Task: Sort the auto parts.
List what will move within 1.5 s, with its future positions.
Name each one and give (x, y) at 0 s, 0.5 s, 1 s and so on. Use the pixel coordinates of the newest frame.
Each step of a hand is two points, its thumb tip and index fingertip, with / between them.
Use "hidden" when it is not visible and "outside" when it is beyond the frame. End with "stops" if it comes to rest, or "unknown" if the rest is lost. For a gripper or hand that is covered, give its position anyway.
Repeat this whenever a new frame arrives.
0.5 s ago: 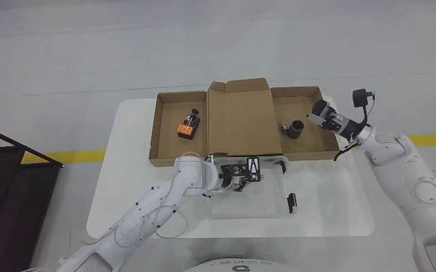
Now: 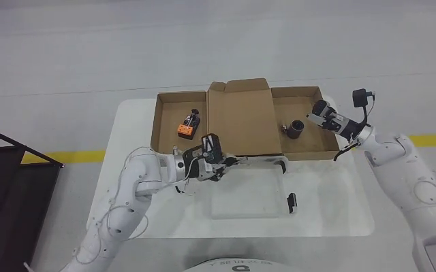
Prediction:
metal rod: (230, 165) (202, 130) (184, 121) (173, 124)
hand on the left: (233, 161)/(230, 167) (202, 124)/(204, 129) (185, 118)/(183, 111) (173, 120)/(170, 114)

